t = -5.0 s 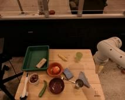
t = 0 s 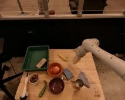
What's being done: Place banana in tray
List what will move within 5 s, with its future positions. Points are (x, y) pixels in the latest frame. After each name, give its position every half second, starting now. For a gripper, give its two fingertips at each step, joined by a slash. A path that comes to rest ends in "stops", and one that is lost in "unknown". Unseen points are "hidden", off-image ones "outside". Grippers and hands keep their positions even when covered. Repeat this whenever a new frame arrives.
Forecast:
robot's right gripper: (74, 63)/(72, 51) (71, 62)/(70, 51) (68, 62)/(67, 50) (67, 61)/(66, 50) (66, 60)/(65, 49) (65, 59)/(64, 49) (65, 59)/(63, 49) (64, 59)/(62, 49) (64, 59)/(61, 49) (63, 60)/(60, 49) (62, 60)/(59, 50)

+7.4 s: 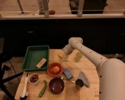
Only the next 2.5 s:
robot's right gripper: (62, 61)/(61, 51) (62, 61)/(62, 51) (63, 61)/(65, 52) (64, 62)/(65, 53) (64, 63)/(65, 54) (64, 62)/(64, 56)

